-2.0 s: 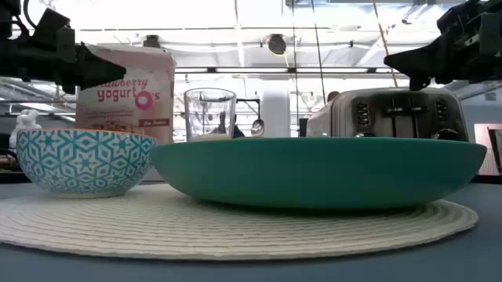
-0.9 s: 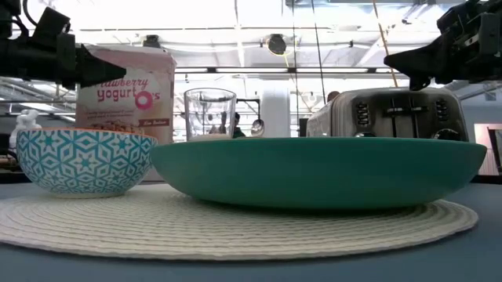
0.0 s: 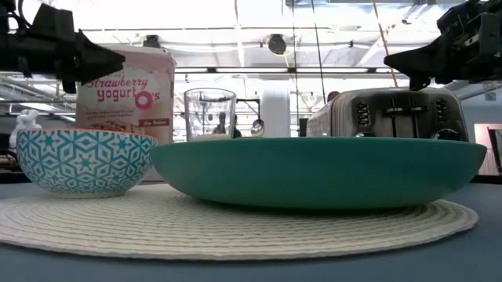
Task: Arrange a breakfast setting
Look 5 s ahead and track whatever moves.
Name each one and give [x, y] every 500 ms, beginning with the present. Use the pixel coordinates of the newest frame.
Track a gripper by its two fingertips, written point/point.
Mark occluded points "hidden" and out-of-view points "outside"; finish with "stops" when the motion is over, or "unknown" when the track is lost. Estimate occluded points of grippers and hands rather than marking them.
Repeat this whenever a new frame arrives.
robot's left gripper: [123, 65]/[125, 58] [121, 70]/[125, 51] [131, 36]/[127, 6] outside outside [154, 25]/[167, 19] [148, 49]/[160, 46] [146, 74]/[156, 73] [146, 87]/[152, 88] [147, 89]/[150, 89] [150, 89]/[150, 89]

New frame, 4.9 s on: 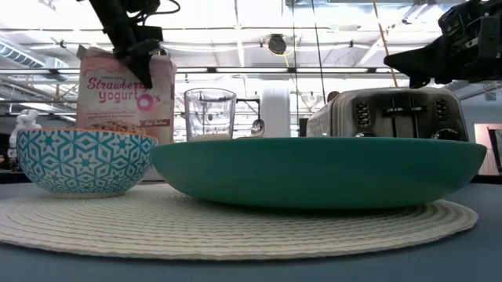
pink cereal box: [125, 116] [127, 112] [125, 99] [145, 78] [166, 56] [191, 11] [217, 0] [239, 0] [247, 0] stops
robot's left gripper: [149, 89]/[150, 89] [149, 84]/[149, 84] [145, 66]/[145, 66] [158, 44]/[158, 44] [170, 16]/[170, 16] outside outside outside outside outside outside
robot's right gripper: [384, 67]/[384, 68] [384, 67]/[384, 68] [385, 49]/[383, 51] [387, 24]/[380, 45] [391, 10]/[381, 41] [376, 1]/[370, 28] [355, 3]/[352, 27] outside/[340, 21] outside/[317, 6] outside/[294, 5] outside/[290, 1]

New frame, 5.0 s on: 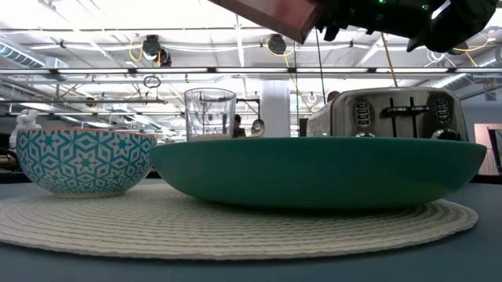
pink cereal box: [246, 0] [246, 0] [243, 0] [240, 0] [237, 0] [232, 0] [227, 0] [237, 19] [245, 11] [253, 0] [250, 4]
robot's left gripper: outside outside outside outside outside outside [130, 18]/[123, 3] stops
robot's right gripper: outside/[290, 1] outside outside outside outside/[287, 3] outside/[288, 1] outside/[296, 19] [328, 12]/[311, 35] [336, 16]/[319, 41] outside/[321, 15] outside/[316, 14]

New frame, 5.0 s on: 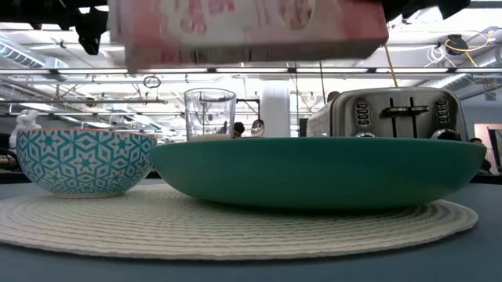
pink cereal box: [250, 4] [252, 25] [250, 29] [250, 30] [251, 24] [251, 20] [249, 29] [246, 34] [242, 40] [241, 32] [241, 28]
robot's right gripper: outside/[316, 14] [333, 3]/[316, 28] [333, 10]/[317, 35] [337, 18]/[321, 41] [337, 8]/[320, 32] [338, 7]/[321, 30] [333, 2]/[317, 25] [335, 10]/[318, 33] [328, 15]/[312, 37] [330, 8]/[313, 31] [328, 5]/[311, 28]

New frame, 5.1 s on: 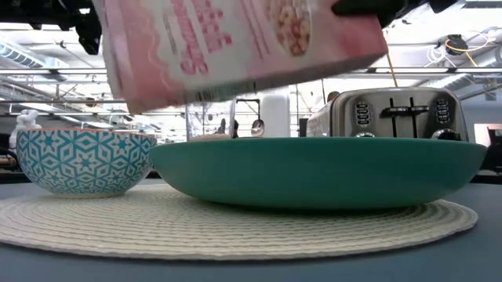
pink cereal box: [241, 28] [242, 33] [242, 22] [238, 40] [235, 37] [233, 35] [231, 30] [231, 21] [226, 35] [222, 27] [226, 37]
robot's right gripper: [329, 6]/[312, 30] [329, 6]/[312, 29] outside/[313, 19] [328, 9]/[311, 32] [324, 3]/[308, 27] [325, 7]/[308, 30] [322, 3]/[306, 25] outside/[303, 15] [319, 17]/[304, 38] [315, 10]/[301, 32] [318, 11]/[304, 32]

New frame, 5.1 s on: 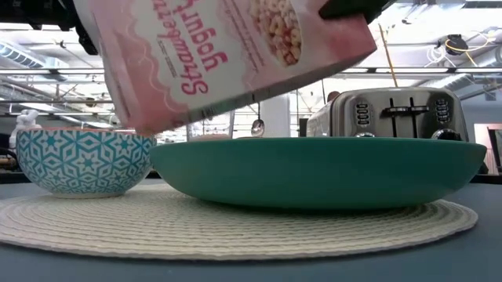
pink cereal box: [227, 40] [226, 39] [225, 38] [225, 38] [226, 35] [226, 37] [225, 29] [226, 37] [227, 20] [227, 1] [229, 0]
robot's right gripper: [317, 10]/[302, 31] [314, 6]/[299, 28] [315, 7]/[301, 29] [315, 7]/[301, 28] [316, 6]/[301, 28] [317, 9]/[302, 30] [315, 1]/[301, 23] [319, 7]/[303, 28] [316, 1]/[301, 23] outside outside

